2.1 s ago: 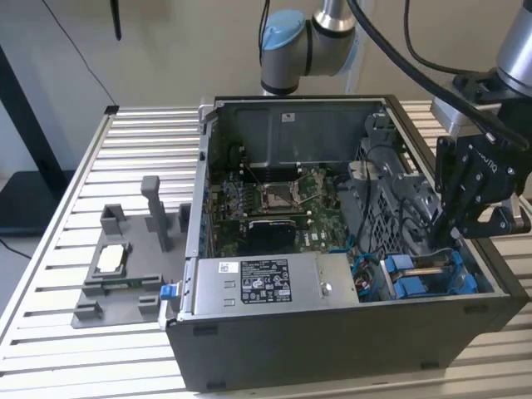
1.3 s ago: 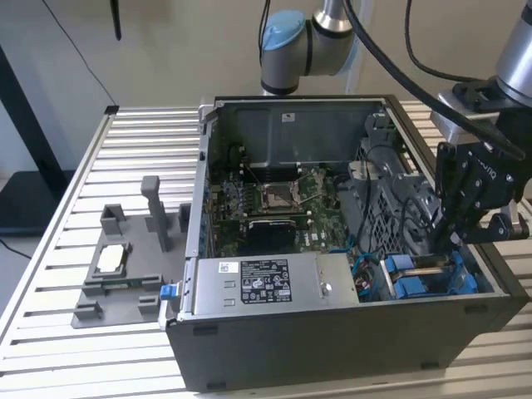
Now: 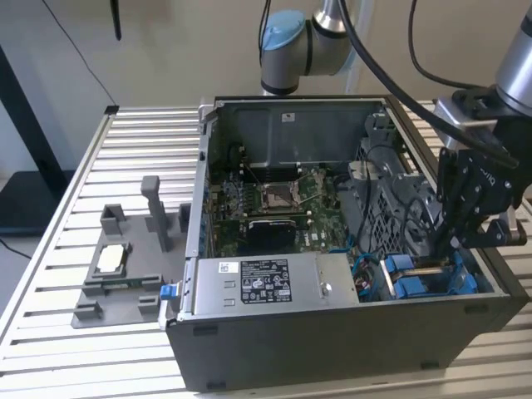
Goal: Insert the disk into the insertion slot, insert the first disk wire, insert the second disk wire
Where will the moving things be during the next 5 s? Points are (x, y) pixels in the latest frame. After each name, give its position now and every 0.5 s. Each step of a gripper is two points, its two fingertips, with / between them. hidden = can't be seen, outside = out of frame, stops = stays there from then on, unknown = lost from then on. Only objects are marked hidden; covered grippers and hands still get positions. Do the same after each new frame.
black robot gripper: (430, 250)/(436, 258) (430, 251)/(435, 259) (429, 252)/(434, 260) (429, 254)/(434, 260) (429, 255)/(434, 262) (430, 254)/(436, 261) (433, 248)/(440, 256) (439, 236)/(447, 247) (446, 219)/(455, 236) (447, 217)/(455, 233) (447, 214)/(455, 230)

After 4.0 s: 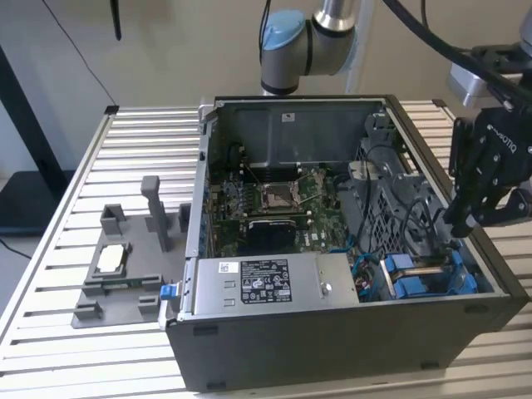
black robot gripper: (446, 219)/(455, 236) (447, 217)/(455, 233) (447, 214)/(455, 230) (448, 211)/(455, 227) (448, 209)/(455, 224) (446, 207)/(453, 223) (445, 206)/(452, 222) (445, 206)/(451, 222) (446, 208)/(451, 223) (446, 211)/(450, 222) (446, 214)/(449, 222)

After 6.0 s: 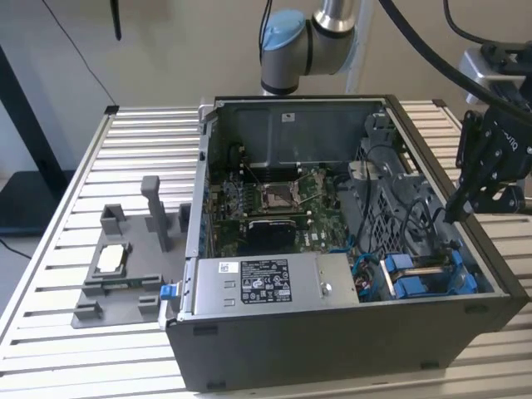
black disk cable: (421, 217) (421, 215) (419, 214) (417, 212) (414, 211) (412, 210) (409, 210) (406, 210) (405, 211) (405, 212) (407, 216)
black robot gripper: (446, 214)/(449, 222) (446, 210)/(449, 217) (444, 205)/(447, 211) (440, 199)/(443, 205) (434, 197)/(437, 203) (428, 194)/(431, 200) (421, 194)/(424, 200) (413, 197)/(416, 202) (409, 198)/(413, 203) (409, 202)/(412, 208) (412, 210)/(415, 215)

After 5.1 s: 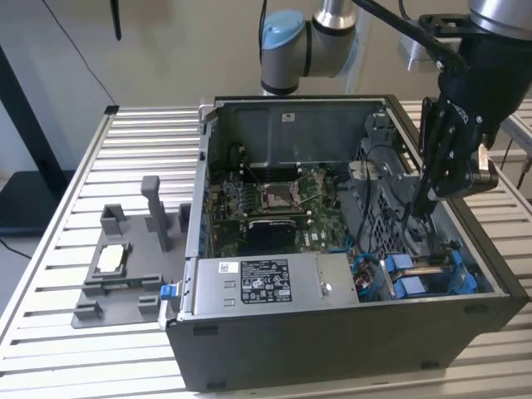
black disk cable: (407, 216) (409, 217) (411, 218) (412, 219) (413, 220) (414, 221) (414, 222) (415, 223) stops
black robot gripper: (412, 211)/(416, 217) (416, 214)/(419, 220) (419, 217)/(423, 223) (422, 220)/(427, 226) (423, 224)/(427, 230) (424, 228)/(428, 234) (425, 231)/(429, 237) (425, 235)/(430, 241) (425, 237)/(429, 243) (424, 240)/(428, 246) (424, 242)/(428, 248)

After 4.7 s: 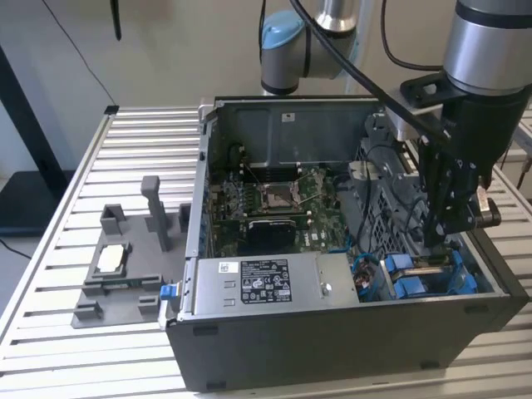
black robot gripper: (424, 241)/(428, 247) (424, 243)/(428, 249) (424, 244)/(428, 250) (423, 246)/(427, 252) (423, 247)/(427, 253) (423, 249)/(427, 254) (422, 250)/(427, 256) stops

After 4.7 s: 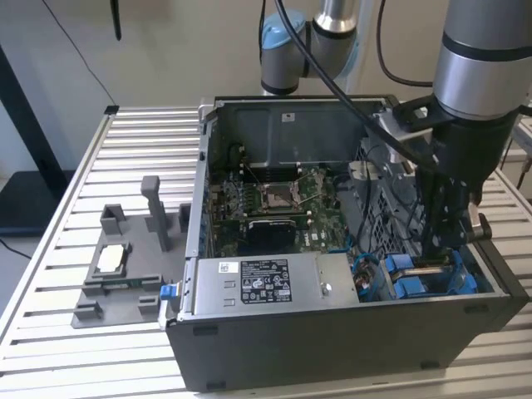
black robot gripper: (421, 253)/(426, 259) (421, 254)/(425, 260) (421, 255)/(425, 261) (421, 255)/(425, 261) (420, 254)/(426, 261) (420, 251)/(428, 262) (423, 243)/(431, 256) (426, 234)/(436, 247) (430, 225)/(440, 238) (434, 218)/(443, 231) (437, 213)/(447, 226)

